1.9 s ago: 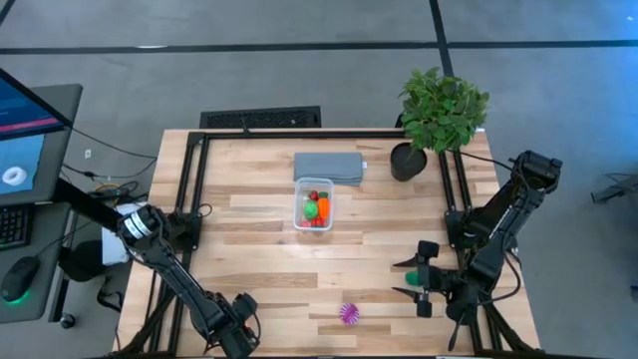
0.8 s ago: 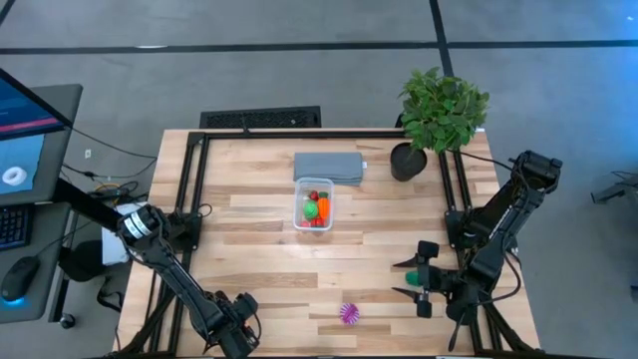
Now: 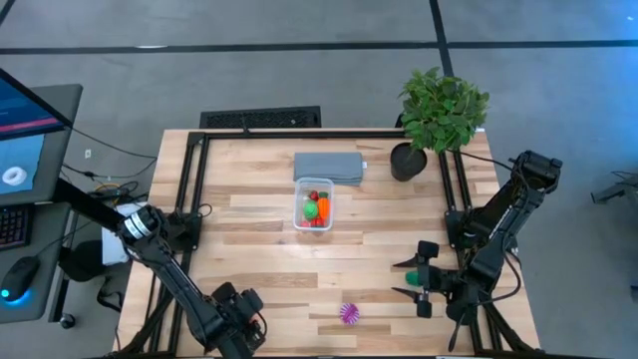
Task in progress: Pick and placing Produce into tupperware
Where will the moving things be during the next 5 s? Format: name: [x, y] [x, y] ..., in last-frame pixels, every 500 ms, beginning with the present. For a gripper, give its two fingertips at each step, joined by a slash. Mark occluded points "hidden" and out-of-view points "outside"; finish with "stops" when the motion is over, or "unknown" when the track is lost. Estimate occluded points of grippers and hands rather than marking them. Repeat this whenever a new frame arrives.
peach-colored toy apple: hidden hidden hidden hidden [287, 257] [294, 250] [296, 236] [310, 233] [326, 232] [342, 227] [338, 214]
robot's left gripper: [247, 306]/[255, 319] [260, 289]/[268, 304] [269, 269]/[278, 285] [280, 254]/[289, 269] [285, 243]/[295, 258] [292, 238]/[303, 252] [292, 225]/[304, 237] [292, 212]/[305, 223] [320, 217]/[330, 231] [342, 218]/[348, 234] [337, 204]/[341, 219]
robot's right gripper: [392, 288]/[394, 265] [392, 288]/[394, 266] [392, 289]/[394, 266] [393, 289]/[394, 266] [393, 289]/[394, 266] [393, 289]/[394, 266] [397, 294]/[397, 271] [397, 294]/[397, 271] [397, 294]/[397, 270] [404, 302]/[402, 279] [406, 307]/[405, 285]

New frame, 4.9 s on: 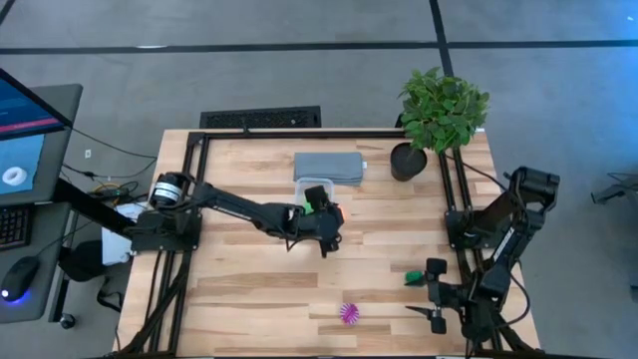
peach-colored toy apple: [338, 214] hidden [310, 194] stops
robot's left gripper: [337, 205]/[341, 221] [325, 195]/[328, 210] [314, 187]/[317, 202] [314, 183]/[317, 197] [314, 183]/[317, 197] [310, 182]/[315, 197] [313, 185]/[315, 201] [282, 216]/[283, 234] [274, 253]/[273, 273] [266, 259]/[264, 279] [265, 256]/[265, 276]
robot's right gripper: [406, 307]/[405, 284] [406, 309]/[405, 286] [406, 308]/[405, 286] [402, 303]/[403, 281] [402, 303]/[403, 281] [402, 303]/[403, 281] [402, 302]/[402, 280] [396, 299]/[397, 277] [396, 293]/[398, 270] [417, 283]/[420, 261] [421, 283]/[420, 261]

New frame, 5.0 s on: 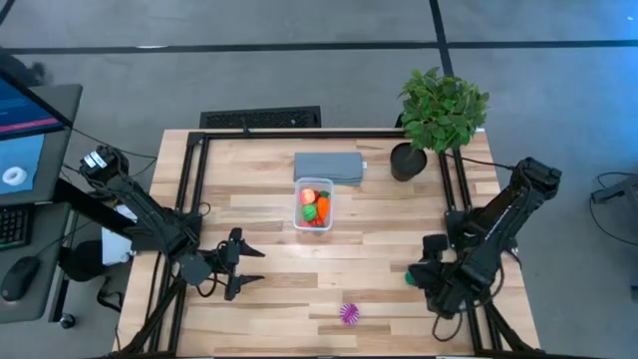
dark green toy pepper: [414, 278] hidden hidden hidden hidden hidden hidden hidden hidden [397, 268] [388, 263]
robot's right gripper: [421, 283]/[420, 261] [417, 284]/[416, 263] [416, 287]/[415, 264] [416, 289]/[415, 265] [416, 289]/[416, 265] [415, 286]/[415, 266] [414, 283]/[415, 267] [414, 282]/[414, 267] [408, 285]/[408, 269] [396, 275]/[397, 261] [388, 272]/[389, 257]

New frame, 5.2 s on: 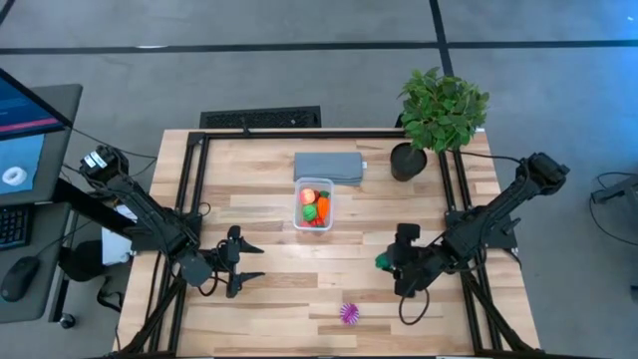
dark green toy pepper: [384, 260] [376, 252] [376, 247] [377, 241] [369, 226] [360, 207] [336, 197] [322, 197] [319, 201] [320, 207] [320, 209]
robot's right gripper: [382, 269]/[383, 254] [373, 259]/[375, 244] [372, 255]/[376, 240] [371, 248]/[376, 233] [367, 236]/[374, 222] [354, 215]/[358, 201] [331, 203]/[334, 190] [316, 204]/[318, 192] [317, 204]/[319, 191] [317, 206]/[319, 192] [316, 209]/[318, 194]

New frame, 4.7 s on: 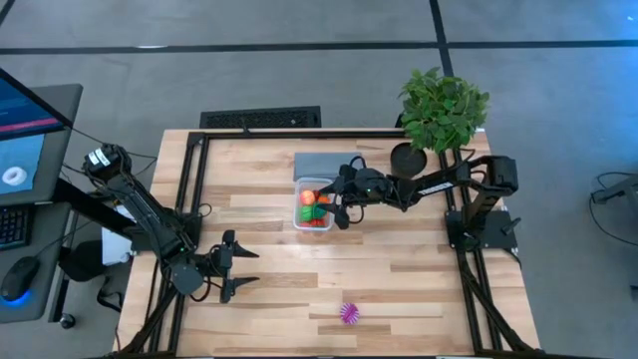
robot's left gripper: [260, 257]/[259, 277] [259, 257]/[259, 277] [256, 246]/[258, 264] stops
robot's right gripper: [317, 206]/[319, 191] [317, 219]/[316, 203] [341, 250]/[337, 233] [363, 280]/[359, 261] [368, 302]/[363, 283] [366, 313]/[359, 295] [361, 314]/[353, 295] [357, 316]/[349, 297] [356, 325]/[345, 301] stops

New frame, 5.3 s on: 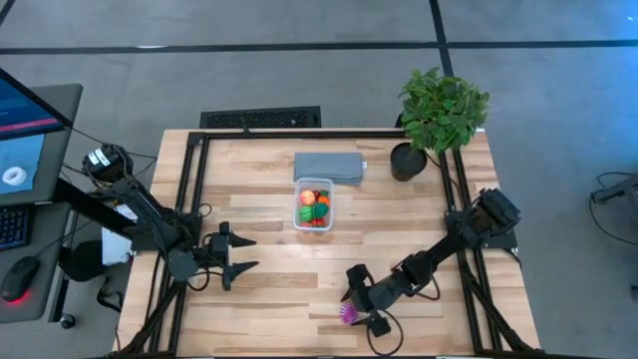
purple striped toy onion: [349, 313] [348, 311] [348, 310] [348, 310] [348, 310] [347, 309] [347, 308] [344, 298] [334, 269] [326, 234] [322, 217]
robot's right gripper: [351, 325]/[341, 301] [350, 324]/[340, 300] [348, 322]/[339, 298] [349, 322]/[340, 299] [347, 323]/[338, 300] [347, 321]/[339, 301] [347, 320]/[340, 301] [343, 312]/[335, 292] [330, 283]/[324, 263] [321, 244]/[319, 224] [314, 220]/[314, 200]

